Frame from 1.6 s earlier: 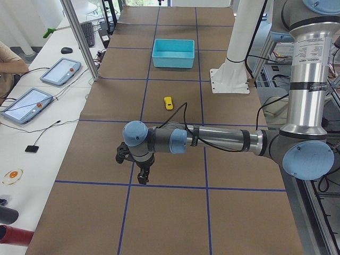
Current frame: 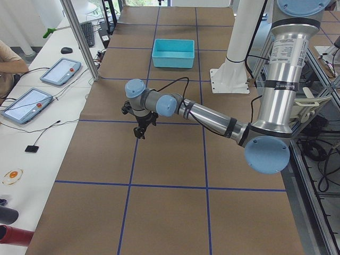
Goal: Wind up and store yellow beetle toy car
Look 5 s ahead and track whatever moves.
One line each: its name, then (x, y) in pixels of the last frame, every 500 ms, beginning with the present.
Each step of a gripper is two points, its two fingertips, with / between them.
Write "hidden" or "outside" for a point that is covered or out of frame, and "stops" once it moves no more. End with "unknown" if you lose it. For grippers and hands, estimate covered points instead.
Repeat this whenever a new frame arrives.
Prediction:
robot's left gripper: (144, 139)/(154, 127) (149, 111)/(161, 105) (157, 98)/(170, 96) (152, 93)/(165, 93) (151, 91)/(164, 92) (160, 91)/(172, 90) (169, 93)/(181, 92) (170, 94)/(182, 93) (163, 95)/(175, 94) (159, 97)/(171, 96) (159, 99)/(171, 98)

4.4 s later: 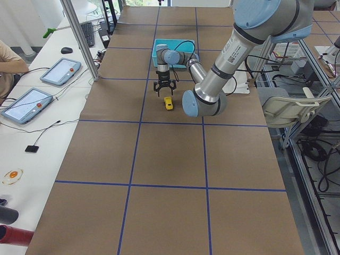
yellow beetle toy car: (168, 103) (168, 103) (168, 103) (168, 101) (167, 100) (166, 99) (161, 100) (159, 104) (160, 109) (161, 113) (162, 115)
robot's left gripper: (159, 97)/(172, 95) (159, 99)/(171, 98) (160, 100)/(172, 98) (162, 101)/(173, 99) (165, 101)/(171, 100) (162, 96)/(169, 95) (156, 97)/(164, 97) (156, 101)/(163, 101) (157, 106)/(164, 107) (158, 110)/(165, 110) (159, 111)/(166, 112)

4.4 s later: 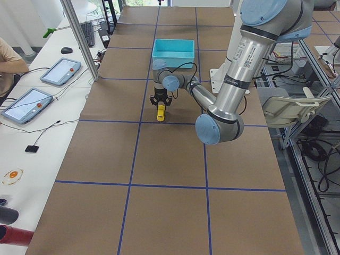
yellow beetle toy car: (161, 113) (162, 115) (162, 116) (163, 118) (163, 120) (163, 122) (163, 124) (164, 125) (165, 126) stops
robot's left gripper: (158, 109)/(165, 110) (159, 111)/(166, 111) (160, 113)/(167, 113) (160, 115)/(168, 115) (160, 117)/(167, 117) (160, 119)/(167, 119) (161, 120)/(168, 120) (162, 122)/(169, 122) stops

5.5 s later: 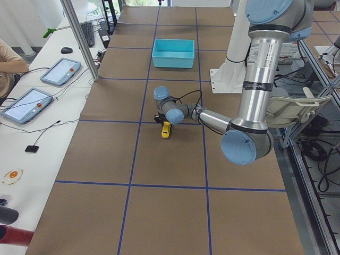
yellow beetle toy car: (166, 130) hidden hidden hidden hidden hidden (175, 90) stops
robot's left gripper: (164, 125)/(171, 126) (164, 127)/(171, 127) (160, 127)/(174, 127) (160, 127)/(173, 127) (160, 127)/(173, 128) (158, 127)/(172, 128) (150, 135)/(165, 133) (138, 141)/(154, 137) (133, 155)/(148, 147) (137, 177)/(148, 162) (148, 191)/(152, 171)
robot's right gripper: (161, 6)/(164, 2) (161, 6)/(164, 2) (161, 6)/(164, 2) (161, 6)/(164, 2) (161, 6)/(164, 2) (161, 6)/(163, 2) (156, 5)/(158, 1) (151, 7)/(153, 3) (161, 22)/(157, 17) (178, 37)/(168, 34) (186, 58)/(174, 55)

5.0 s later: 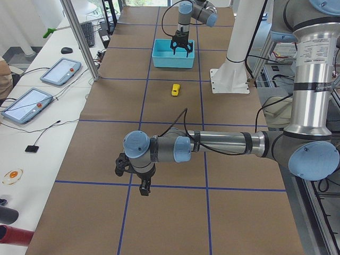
yellow beetle toy car: (175, 90) (175, 90) (175, 90) (175, 90) (175, 90) (175, 90) (176, 89) (176, 88) (170, 70) (166, 51) (167, 41)
robot's left gripper: (148, 191)/(152, 171) (148, 191)/(149, 171) (150, 187)/(150, 167) (150, 186)/(151, 166) (152, 187)/(153, 167) stops
robot's right gripper: (186, 57)/(174, 55) (188, 72)/(176, 70) (185, 80)/(174, 77) (181, 86)/(170, 84) (179, 87)/(167, 84) (179, 89)/(167, 86) (180, 91)/(169, 88) (178, 91)/(172, 90) (174, 78)/(168, 77) (165, 45)/(159, 44) (169, 43)/(164, 43)

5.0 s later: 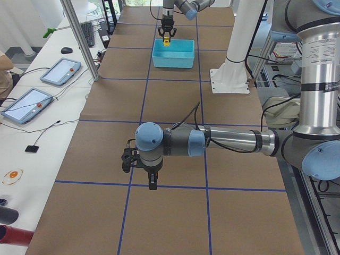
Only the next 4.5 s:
yellow beetle toy car: (167, 41) (172, 49) (174, 54) stops
robot's right gripper: (169, 43)/(163, 42) (175, 52)/(169, 51) (177, 57)/(172, 57) (178, 57)/(172, 57) (179, 51)/(168, 50) (168, 31)/(157, 29) (157, 11)/(155, 7) (163, 6)/(164, 2) (166, 7)/(168, 3) (166, 8)/(168, 3)

